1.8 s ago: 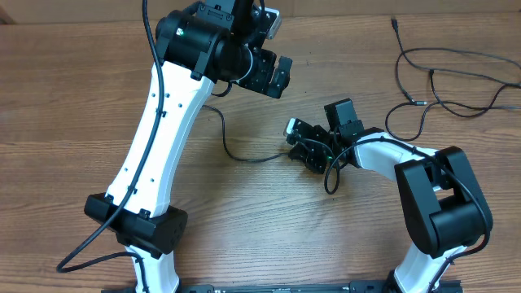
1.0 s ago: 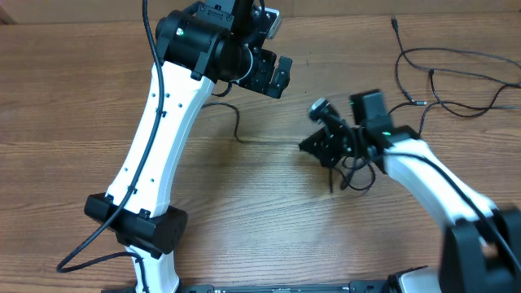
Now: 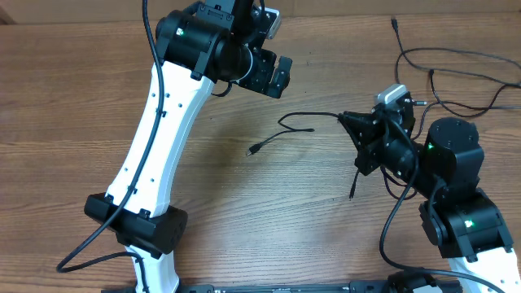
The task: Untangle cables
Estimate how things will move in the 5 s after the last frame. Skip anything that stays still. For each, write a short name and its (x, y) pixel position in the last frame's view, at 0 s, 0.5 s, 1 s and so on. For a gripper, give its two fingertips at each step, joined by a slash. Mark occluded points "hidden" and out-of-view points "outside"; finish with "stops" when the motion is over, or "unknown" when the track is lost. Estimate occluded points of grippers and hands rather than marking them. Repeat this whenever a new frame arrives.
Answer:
black USB cable: (335, 134) (365, 148) (341, 190) (331, 207) (331, 207) (331, 207) (331, 207) (331, 207) (335, 203) (342, 198) (377, 172)
robot's right gripper: (344, 117)/(344, 117) (393, 124)/(393, 124) (458, 143)/(458, 143) (391, 141)/(425, 140) (337, 174)/(364, 163) (310, 201)/(336, 182) (297, 225)/(320, 203) (297, 223)/(315, 204) (306, 217)/(306, 217) (313, 198)/(313, 198) (372, 146)/(372, 146)

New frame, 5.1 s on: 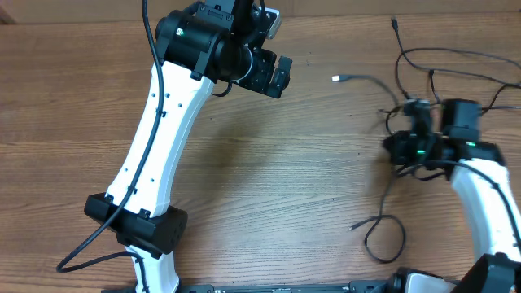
black USB cable: (387, 166) (445, 156) (485, 166) (495, 176) (497, 186) (497, 193) (490, 194) (479, 193) (468, 191) stops
robot's right gripper: (391, 143)/(391, 143) (473, 129)/(473, 129) outside outside outside outside outside (468, 85)/(503, 82) (358, 120)/(395, 113) (338, 140)/(372, 134) (337, 141)/(371, 136)

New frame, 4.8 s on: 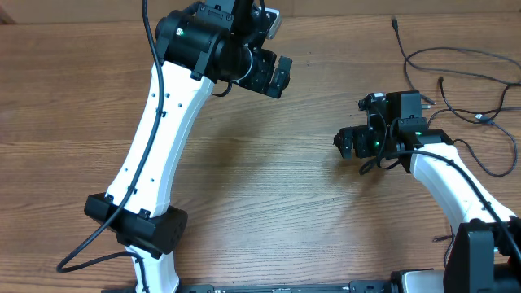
robot's left gripper: (246, 70)/(288, 82) (245, 70)/(288, 82) (245, 69)/(287, 82) (250, 64)/(293, 79) (232, 53)/(278, 75) (207, 60)/(258, 90) (157, 131)/(211, 150) (153, 157)/(201, 168) (144, 170)/(188, 173) stops

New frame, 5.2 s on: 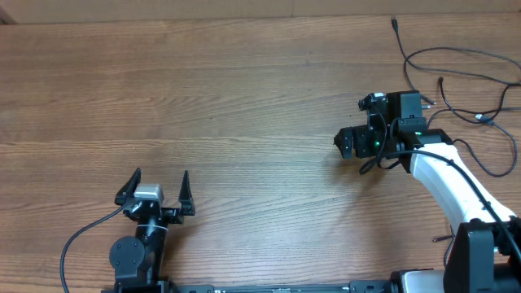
robot's right gripper: (338, 141)/(372, 135) (338, 141)/(372, 135) (337, 138)/(371, 131) (338, 123)/(373, 115) (353, 115)/(394, 103) (351, 159)/(392, 145) (351, 177)/(391, 164) (360, 172)/(403, 159) stops

